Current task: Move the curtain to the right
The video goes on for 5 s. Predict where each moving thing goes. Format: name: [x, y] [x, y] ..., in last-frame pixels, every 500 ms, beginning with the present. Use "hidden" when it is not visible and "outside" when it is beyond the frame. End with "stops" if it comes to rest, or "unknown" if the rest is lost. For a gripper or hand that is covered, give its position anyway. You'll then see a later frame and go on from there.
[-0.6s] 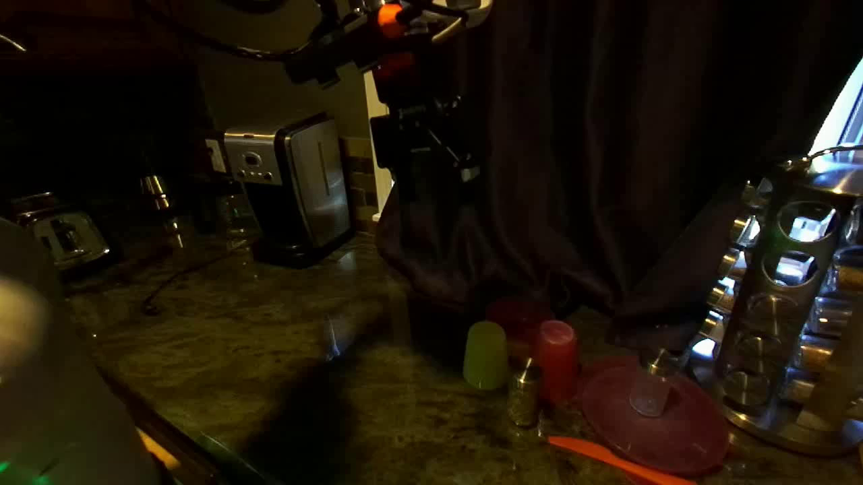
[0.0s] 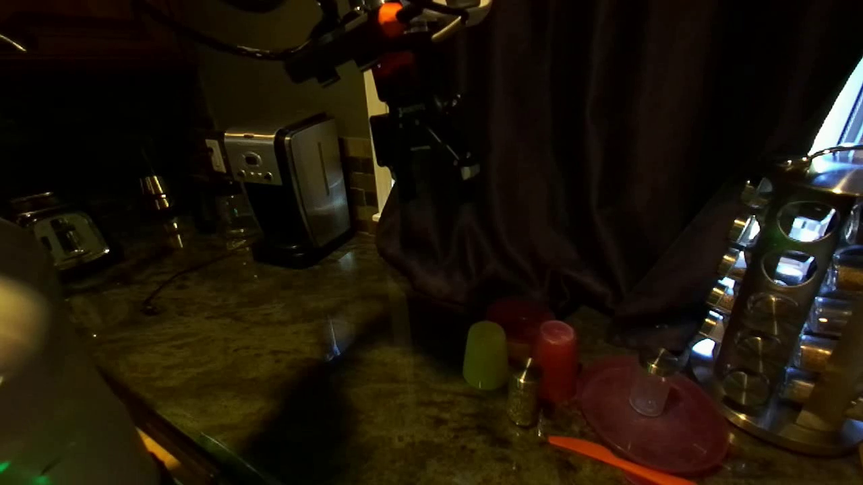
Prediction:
dark purple curtain: [593, 145] [593, 145] [593, 145] [593, 145] [593, 145] [593, 145] [593, 145] [595, 145] [597, 145] [609, 147] [633, 149]

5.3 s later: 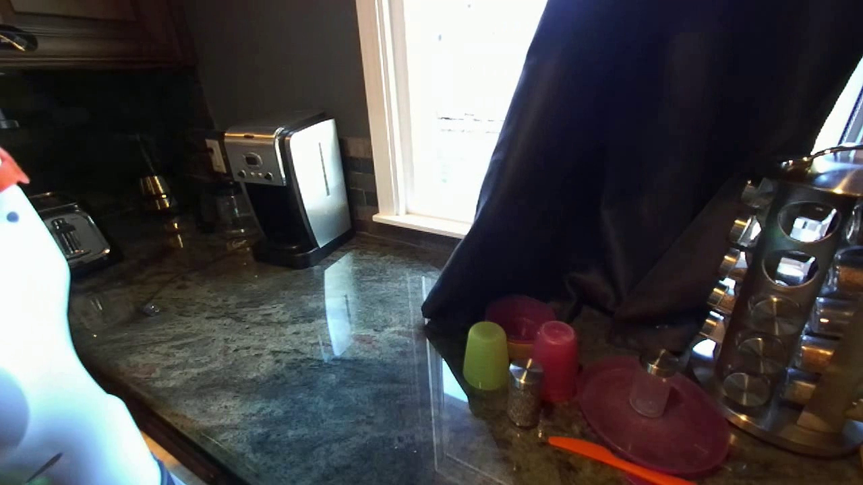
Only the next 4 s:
dark purple curtain: [650, 151] [685, 154] [689, 154] [696, 154] [705, 154] [722, 154] [737, 158] [744, 162] [742, 164]

